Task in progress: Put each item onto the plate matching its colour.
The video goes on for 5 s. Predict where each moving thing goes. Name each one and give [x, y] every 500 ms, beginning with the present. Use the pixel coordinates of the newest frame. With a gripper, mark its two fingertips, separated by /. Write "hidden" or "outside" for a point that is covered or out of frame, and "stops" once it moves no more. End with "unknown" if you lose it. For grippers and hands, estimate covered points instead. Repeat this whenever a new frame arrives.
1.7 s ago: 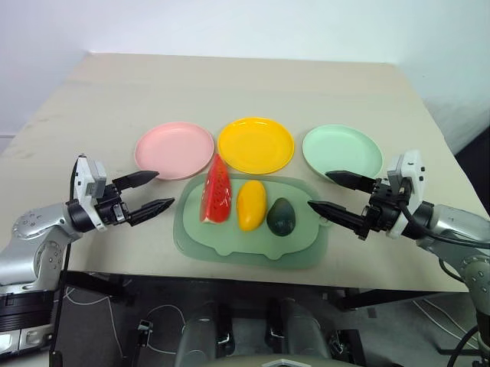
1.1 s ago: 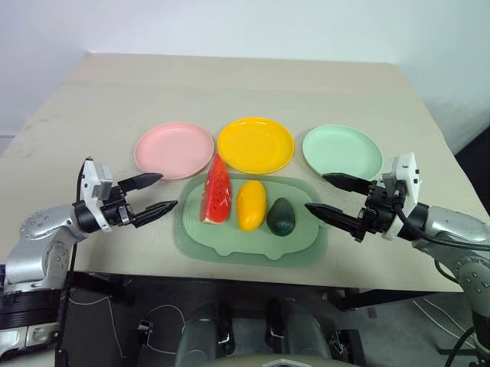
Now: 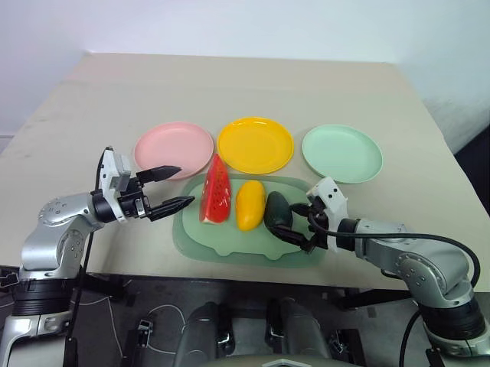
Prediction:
dark green avocado: [278, 212] [281, 209] [285, 206] [327, 157] [335, 153] [327, 156] [324, 157] [321, 159] [319, 160] [318, 160] hidden
yellow mango: [251, 205] [251, 205] [251, 205] [249, 205] [249, 205] [248, 205] [246, 205] [243, 205] [242, 203] [245, 151] [238, 139]
right gripper: [288, 207]/[269, 228] [289, 203]/[271, 223] [289, 200]/[273, 218] [330, 151]/[314, 166] [342, 139]/[324, 154] [330, 143]/[305, 157] [291, 166]/[270, 177] [253, 190]/[234, 198] [249, 196]/[230, 211] [252, 149]/[234, 163] [245, 138]/[231, 152]

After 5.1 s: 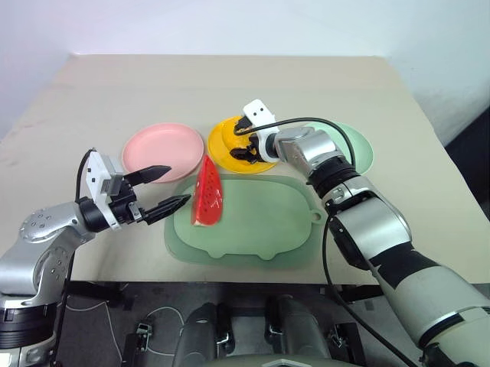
yellow mango: [237, 139] [239, 141] [241, 142] [242, 143] [244, 143] stops
red watermelon slice: [208, 194] [208, 194] [208, 194] [209, 194] [212, 193] [215, 193] [212, 194] [210, 196] [178, 150] [154, 126] [168, 137]
left gripper: [171, 167]/[191, 195] [166, 173]/[186, 200] [161, 179]/[181, 205] [162, 179]/[182, 205] [171, 172]/[193, 198] [184, 169]/[209, 190] [191, 181]/[214, 198] [198, 193]/[219, 206] [168, 156]/[188, 161] [145, 136]/[165, 138] [157, 143]/[179, 146]
right gripper: [243, 138]/[230, 152] [261, 138]/[246, 157] [279, 138]/[262, 161] [286, 149]/[270, 179] [283, 163]/[268, 198] [279, 168]/[264, 202] [281, 167]/[264, 199] [283, 165]/[263, 196] [280, 164]/[261, 196] stops

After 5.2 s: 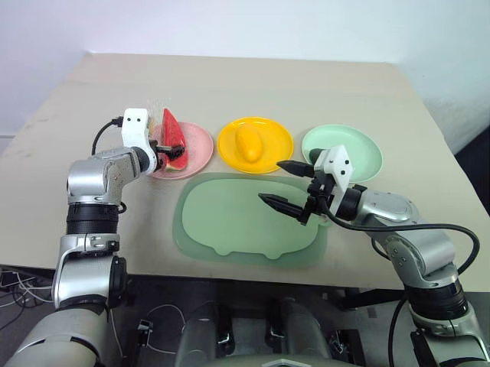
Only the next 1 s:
left gripper: [162, 145]/[185, 149] [147, 106]/[180, 115] [157, 142]/[181, 169]
right gripper: [276, 163]/[257, 194] [281, 158]/[262, 188] [299, 157]/[279, 184]

